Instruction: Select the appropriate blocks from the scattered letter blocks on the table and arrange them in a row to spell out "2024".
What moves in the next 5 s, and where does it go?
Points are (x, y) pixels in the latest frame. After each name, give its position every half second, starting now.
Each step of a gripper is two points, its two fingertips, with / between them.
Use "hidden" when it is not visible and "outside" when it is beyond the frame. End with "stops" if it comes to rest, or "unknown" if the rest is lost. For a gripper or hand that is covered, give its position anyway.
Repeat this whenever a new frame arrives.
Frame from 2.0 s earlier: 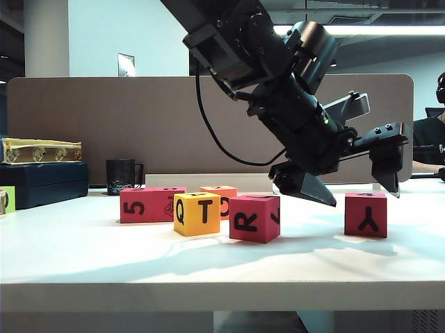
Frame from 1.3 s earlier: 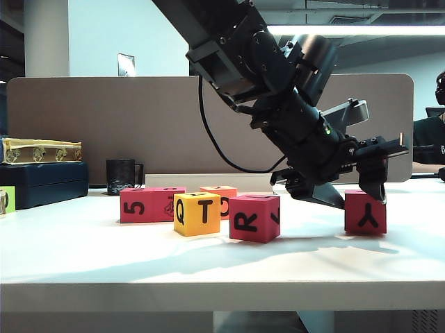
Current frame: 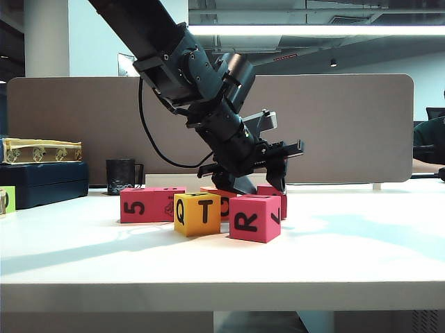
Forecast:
pink block with letter Y: (272, 203) (272, 203) (268, 203) (266, 203) (266, 203) (266, 203) (266, 203) (266, 203) (266, 203) (259, 204) (244, 204)
orange block with letter Q: (218, 203) (218, 203) (218, 203) (218, 203) (218, 203) (218, 203) (218, 203) (218, 203) (218, 203) (218, 203) (209, 203)
robot's left gripper: (260, 195)/(284, 191) (255, 196)/(291, 191) (258, 168)/(297, 160) (242, 120)/(278, 114) outside outside (123, 2)/(124, 2) (120, 47)/(121, 47) (116, 62)/(117, 62) (119, 65)/(120, 65) (119, 65)/(120, 65)
robot's right gripper: outside outside outside outside outside (317, 55)/(318, 55) (305, 106)/(306, 106) (295, 160)/(295, 161) (284, 186)/(284, 186) (281, 204)/(281, 204) (253, 207)/(254, 207)

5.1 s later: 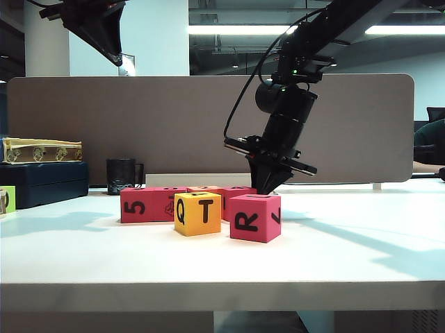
pink block with letter Y: (239, 205) (234, 205) (234, 205) (234, 205) (232, 204) (229, 202) (227, 201) (227, 201) (227, 201) (227, 201) (220, 202)
orange block with letter Q: (205, 203) (202, 203) (202, 203) (202, 203) (200, 203) (198, 203) (198, 203) (198, 203) (198, 203) (198, 203) (190, 203)
pink block with fruit drawing: (169, 205) (169, 205) (169, 205) (169, 205) (168, 204) (167, 204) (167, 204) (167, 204) (167, 204) (167, 204) (158, 204)
pink block with number 5: (137, 205) (134, 205) (134, 205) (134, 205) (134, 206) (133, 206) (133, 206) (133, 206) (133, 206) (133, 206) (125, 206)
robot's right gripper: (251, 207)/(252, 207) (254, 207)/(254, 207) (263, 214)/(263, 214) (247, 209)/(248, 209) (235, 203)/(235, 204) (233, 204)/(234, 204) (230, 202)/(231, 202) (224, 202)/(225, 203) (250, 199)/(251, 200) (246, 192)/(247, 192) (239, 202)/(239, 203)

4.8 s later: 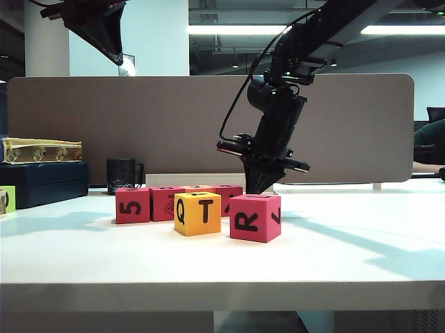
pink block with letter Y: (227, 201) (211, 203) (195, 204) (174, 206) (167, 207) stops
orange block with letter Q: (198, 203) (181, 204) (163, 205) (141, 206) (133, 207) stops
pink block with fruit drawing: (167, 204) (149, 205) (131, 206) (108, 206) (101, 207) stops
pink block with number 5: (133, 206) (115, 206) (97, 207) (75, 207) (69, 207) stops
robot's left gripper: (120, 64)/(121, 64) (120, 64)/(121, 64) (120, 64)/(121, 64) (120, 64)/(121, 64) (120, 64)/(121, 64) (110, 65)/(111, 65) (47, 64)/(49, 64) (45, 108)/(46, 107) (7, 92)/(8, 91) outside outside
robot's right gripper: (246, 204)/(247, 204) (228, 201)/(229, 202) (215, 205)/(215, 205) (191, 206)/(191, 206) (185, 206)/(185, 207) (194, 199)/(195, 199) (199, 143)/(200, 143) (186, 46)/(187, 46) (208, 12)/(209, 12) (214, 7)/(215, 8) (214, 8)/(215, 8)

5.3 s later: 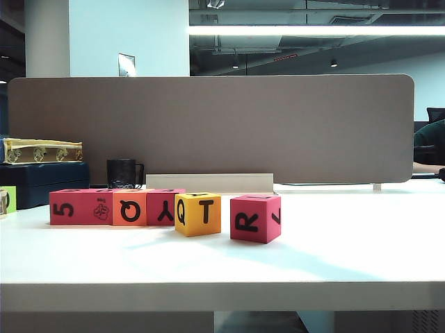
robot's right gripper: (214, 8)/(215, 8) (214, 8)/(215, 9) (214, 8)/(215, 9) (214, 8)/(215, 9) (214, 9)/(215, 9) (214, 9)/(215, 9) outside outside outside outside outside

